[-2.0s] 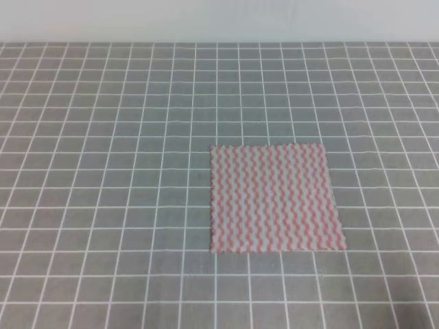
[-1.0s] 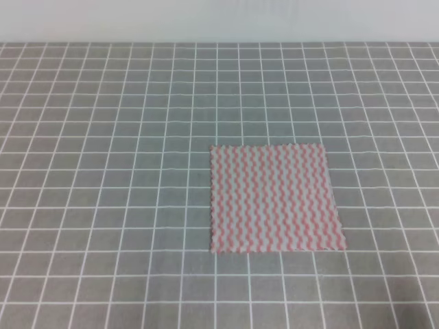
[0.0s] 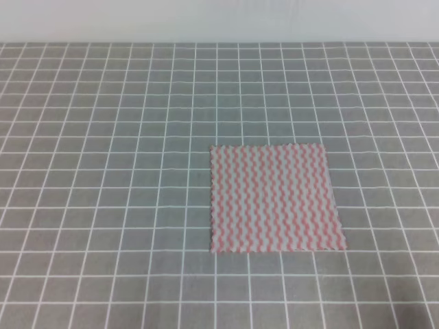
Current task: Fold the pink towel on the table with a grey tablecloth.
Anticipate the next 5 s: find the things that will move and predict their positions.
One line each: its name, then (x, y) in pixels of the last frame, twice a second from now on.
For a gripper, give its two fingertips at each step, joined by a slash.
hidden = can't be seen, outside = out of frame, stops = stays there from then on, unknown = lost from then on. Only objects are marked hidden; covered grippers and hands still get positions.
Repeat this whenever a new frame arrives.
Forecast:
left gripper: outside outside outside outside outside outside (139, 202)/(148, 223) (166, 188)/(178, 208) (171, 184)/(184, 203) (171, 183)/(184, 202) (179, 192)/(192, 212)
right gripper: outside outside outside outside outside outside (391, 203)/(396, 217) (337, 214)/(349, 235) (323, 219)/(337, 241) (317, 223)/(331, 244) (312, 211)/(327, 232)

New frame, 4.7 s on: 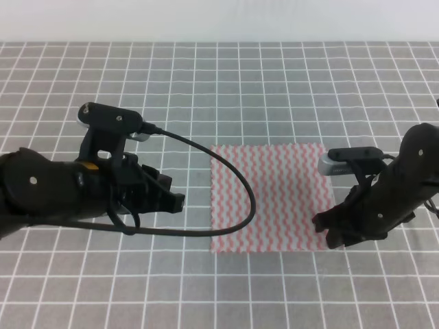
pink zigzag towel: (274, 198) (270, 195) (266, 192) (264, 190) (264, 188) (264, 186) (264, 185) (264, 184) (264, 184) (266, 182) (268, 180)
left gripper: (171, 183)/(184, 202) (183, 197)/(196, 217) (195, 210)/(208, 233) (207, 227)/(218, 247) (217, 247)/(227, 260) (221, 245)/(228, 252) (222, 242)/(228, 248) (221, 243)/(227, 249) (223, 237)/(228, 244) (227, 220)/(231, 226) (230, 197)/(234, 203)
right gripper: (316, 223)/(330, 245) (311, 205)/(326, 225) (306, 186)/(322, 206) (303, 175)/(319, 194) (303, 172)/(318, 189) (301, 167)/(317, 183) (300, 164)/(316, 180) stops

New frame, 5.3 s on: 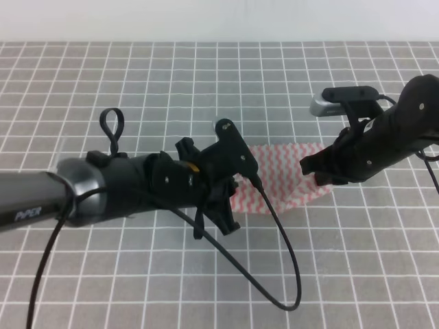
pink zigzag towel: (269, 178) (270, 177) (270, 175) (270, 173) (270, 173) (270, 172) (270, 171) stops
left gripper: (232, 182)/(235, 188) (230, 176)/(233, 182) (228, 170)/(230, 175) (226, 163)/(229, 168) (226, 162)/(229, 168) (224, 162)/(226, 167) (224, 154)/(226, 160) (223, 160)/(226, 165) (222, 157)/(224, 162) (219, 151)/(222, 156) (219, 155)/(222, 160)
right gripper: (303, 167)/(318, 180) (304, 164)/(319, 177) (304, 162)/(320, 174) (304, 158)/(320, 169) (303, 157)/(319, 167) (302, 156)/(318, 165) (302, 153)/(318, 162) (302, 149)/(318, 158) (300, 152)/(318, 160) (300, 149)/(318, 157) (300, 148)/(317, 156)

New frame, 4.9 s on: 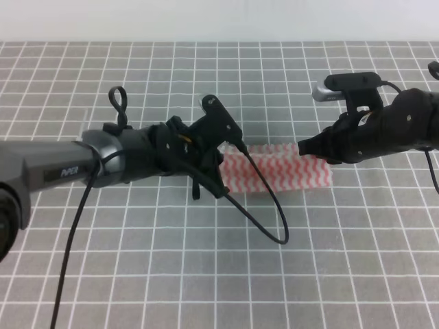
left gripper: (219, 155)/(222, 160) (219, 154)/(222, 160) (219, 151)/(222, 156) (217, 145)/(220, 153) (210, 136)/(214, 152) (204, 127)/(208, 150) (227, 131)/(232, 151) (228, 165)/(233, 180) stops
right gripper: (300, 147)/(318, 156) (300, 148)/(317, 156) (300, 148)/(317, 156) (300, 149)/(316, 157) (299, 152)/(315, 161) (298, 154)/(313, 165) (315, 149)/(325, 164) (315, 148)/(321, 165) (305, 145)/(310, 164) (304, 149)/(310, 169) (301, 147)/(308, 167)

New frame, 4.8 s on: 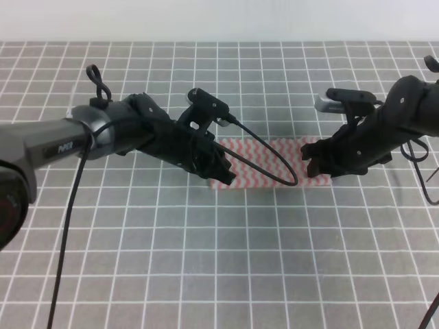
pink zigzag towel: (268, 163) (265, 163) (260, 162) (250, 162) (244, 162) (239, 163) (236, 163) stops
left gripper: (229, 165)/(233, 180) (229, 165)/(233, 180) (229, 165)/(233, 180) (223, 143)/(226, 159) (211, 103)/(212, 123) (209, 95)/(208, 116) (210, 96)/(209, 117) (210, 97)/(209, 117) (210, 99)/(209, 119) (211, 102)/(208, 121) (226, 139)/(221, 152)
right gripper: (303, 151)/(310, 172) (298, 140)/(305, 160) (291, 129)/(299, 150) (271, 133)/(277, 151) (256, 130)/(259, 149) (233, 136)/(236, 154) (218, 145)/(221, 164) (213, 138)/(204, 158) (225, 134)/(217, 155) (237, 131)/(231, 151) (244, 144)/(243, 165)

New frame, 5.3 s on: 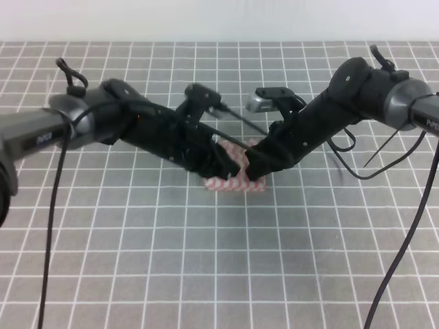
left gripper: (237, 167)/(230, 175) (224, 171)/(217, 180) (194, 16)/(187, 58) (100, 64)/(95, 134) (4, 195)/(14, 210) outside outside outside outside outside outside
right gripper: (248, 155)/(250, 175) (248, 135)/(251, 151) (283, 34)/(314, 48) (392, 38)/(396, 72) outside outside outside outside outside outside outside

